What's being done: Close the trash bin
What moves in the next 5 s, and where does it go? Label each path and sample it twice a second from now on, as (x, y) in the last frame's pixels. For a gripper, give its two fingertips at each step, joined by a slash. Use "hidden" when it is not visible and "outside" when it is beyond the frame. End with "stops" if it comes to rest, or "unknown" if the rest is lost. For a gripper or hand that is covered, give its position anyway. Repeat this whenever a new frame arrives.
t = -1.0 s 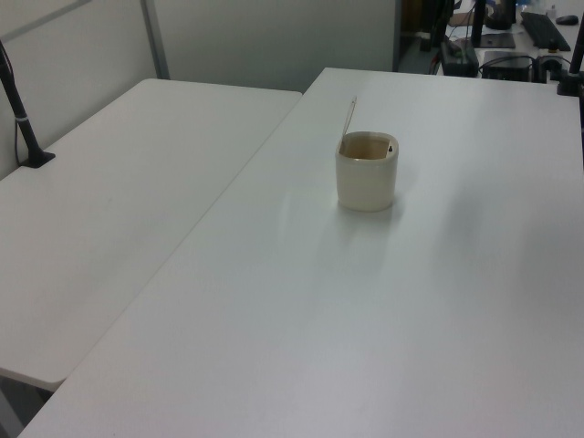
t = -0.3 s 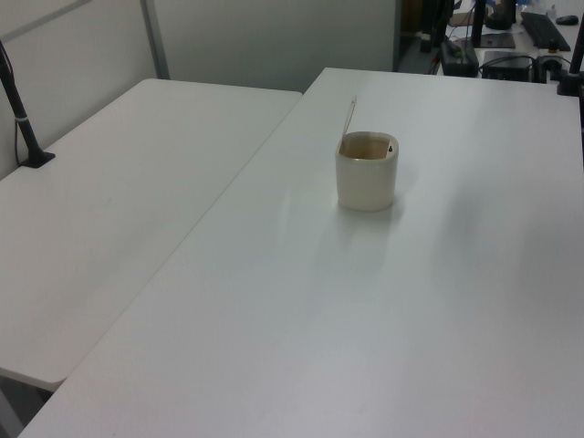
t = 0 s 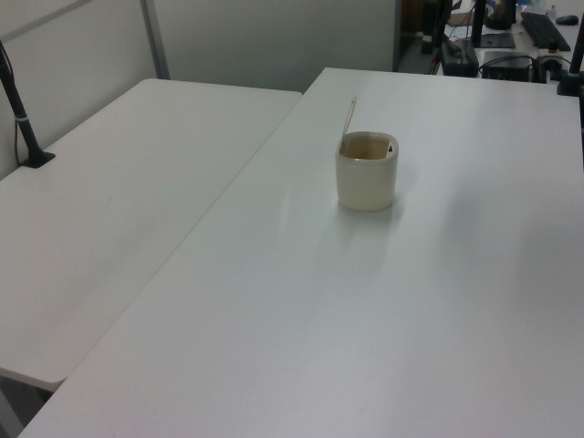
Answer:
cream trash bin lid: (348, 124) (348, 124) (348, 124) (348, 124) (354, 128) (365, 142) stops
gripper: (436, 44)/(427, 54) (411, 58)/(411, 58) (358, 63)/(357, 63) (335, 110)/(335, 111) (356, 117)/(356, 117) (378, 146)/(378, 146) (377, 145)/(377, 146) (377, 143)/(377, 143) (378, 145)/(378, 145) (377, 144)/(377, 145) (405, 110)/(404, 115)

